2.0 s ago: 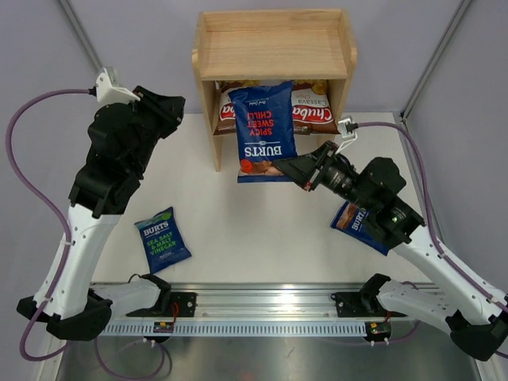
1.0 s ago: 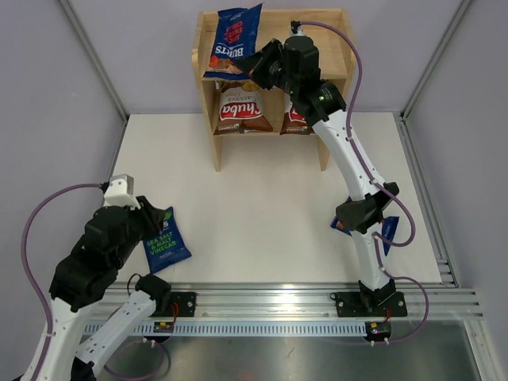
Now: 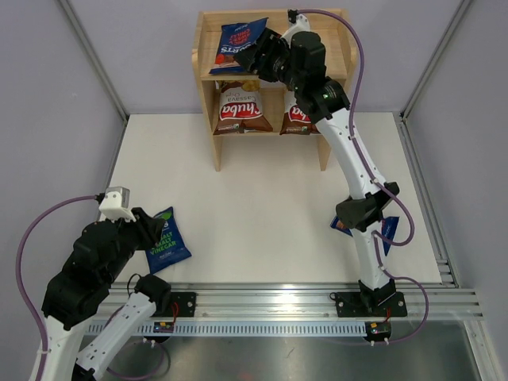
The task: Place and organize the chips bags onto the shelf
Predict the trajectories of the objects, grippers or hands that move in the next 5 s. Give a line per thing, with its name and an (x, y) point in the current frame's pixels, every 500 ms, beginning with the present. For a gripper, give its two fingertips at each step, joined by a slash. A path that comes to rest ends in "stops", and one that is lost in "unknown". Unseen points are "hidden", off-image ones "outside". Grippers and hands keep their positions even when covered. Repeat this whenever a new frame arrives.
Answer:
blue Burts sea salt and vinegar chips bag: (163, 240) (163, 240) (163, 240) (163, 240) (163, 240) (163, 240) (162, 240) (161, 239) (157, 234) (170, 198) (193, 169)
robot's left gripper: (156, 220)/(164, 219) (155, 220)/(164, 220) (154, 221)/(163, 220) (142, 224)/(172, 219) (131, 229)/(158, 211) (129, 240)/(146, 214) (133, 245)/(147, 221) (143, 241)/(150, 228) (150, 221)/(150, 221) (163, 184)/(163, 184) (190, 153)/(190, 153)
robot's right gripper: (236, 57)/(252, 62) (252, 61)/(263, 63) (238, 60)/(249, 61) (239, 59)/(270, 60) (271, 86)/(303, 81) (301, 176)/(323, 162) (300, 192)/(322, 176) (303, 196)/(326, 179) (297, 196)/(318, 181) (271, 196)/(286, 185) (225, 223)/(234, 210)

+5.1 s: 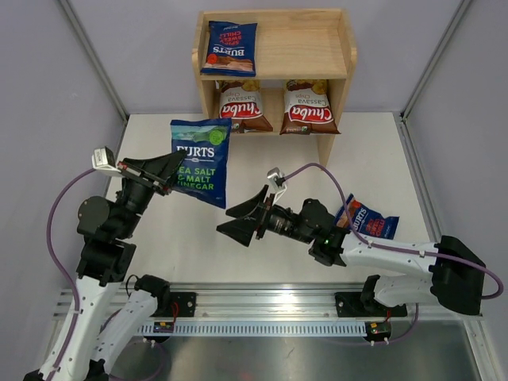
blue Burts sea salt and vinegar chips bag: (199, 161) (193, 156) (202, 157) (240, 163) (241, 187) (248, 181) (280, 97) (282, 67) (278, 57) (280, 52) (282, 46)
robot's left gripper: (185, 149)/(185, 149) (176, 148)/(176, 148) (178, 150)/(178, 150) (214, 138)/(217, 136) (234, 158)/(232, 162) (229, 156)/(229, 158) (174, 133)/(180, 122) (170, 182)/(191, 182) (176, 195)/(199, 198) (179, 200)/(201, 202) (180, 203)/(202, 205)
robot's right gripper: (219, 226)/(228, 210) (202, 208)/(215, 190) (207, 188)/(209, 187) (245, 196)/(245, 195) (262, 223)/(262, 222) (267, 214)/(268, 214) (283, 141)/(283, 141) (294, 58)/(294, 58) (286, 67)/(286, 67) (286, 68)/(287, 68) (288, 61)/(289, 62)

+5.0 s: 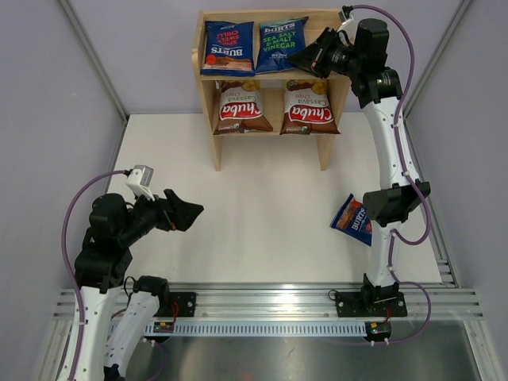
robot's left gripper: (180, 203)/(202, 206) (181, 203)/(203, 207) (182, 204)/(204, 208) (182, 205)/(204, 209) (183, 207)/(205, 211) (183, 209)/(205, 212) (183, 209)/(205, 213) (192, 210)/(212, 210) (266, 216)/(285, 221) (316, 210)/(336, 213) (332, 215)/(350, 218)
robot's right gripper: (288, 60)/(289, 61) (285, 60)/(286, 62) (277, 54)/(287, 61) (286, 54)/(301, 59) (293, 56)/(314, 60) (327, 120)/(356, 117) (333, 203)/(360, 204) (344, 190)/(372, 199) (353, 195)/(379, 205) (357, 209)/(380, 211) (361, 231)/(382, 223)

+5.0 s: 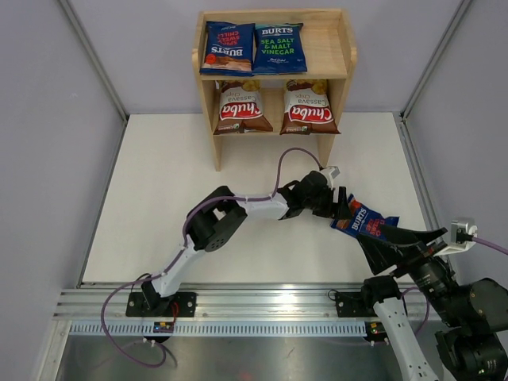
blue Burts spicy sweet chilli chips bag: (365, 224) (342, 225) (313, 210) (280, 179) (280, 182) (286, 185) (283, 189) (277, 189) (278, 174) (287, 152) (302, 90)
robot's left gripper: (334, 214)/(351, 217) (339, 219)/(339, 219) (301, 199)/(301, 199) (270, 185)/(270, 185) (273, 187)/(273, 187) (274, 190)/(274, 190) (269, 198)/(269, 198) (249, 192)/(249, 192) (233, 164)/(235, 166) (185, 164)/(196, 165) (162, 201)/(192, 208)
robot's right gripper: (360, 233)/(381, 224) (361, 243)/(381, 230) (340, 233)/(356, 228) (321, 216)/(318, 212) (336, 209)/(319, 198) (330, 210)/(305, 197) (303, 213)/(286, 205) (300, 208)/(293, 203) (292, 195)/(290, 192) (301, 168)/(303, 167) (304, 101)/(309, 105)

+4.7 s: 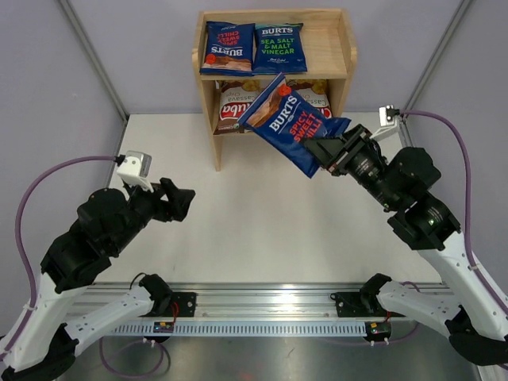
blue Burts spicy sweet chilli chips bag: (293, 125) (309, 59) (311, 52) (319, 46) (318, 41) stops
robot's left gripper: (170, 186)/(194, 191) (162, 207)/(192, 213) (167, 209)/(196, 214) (168, 210)/(197, 215) (168, 210)/(197, 215) (167, 210)/(196, 215) (167, 210)/(196, 215) (166, 210)/(195, 215) (157, 209)/(188, 211) (125, 211)/(156, 201) (132, 210)/(162, 203)
robot's right gripper: (304, 139)/(308, 141) (312, 70)/(316, 76) (314, 60)/(316, 67) (320, 54)/(320, 62) (317, 48)/(319, 56) (321, 44)/(323, 63) (329, 58)/(331, 70) (332, 57)/(334, 72) (337, 40)/(345, 73) (353, 110)/(382, 124) (354, 181)/(387, 183)

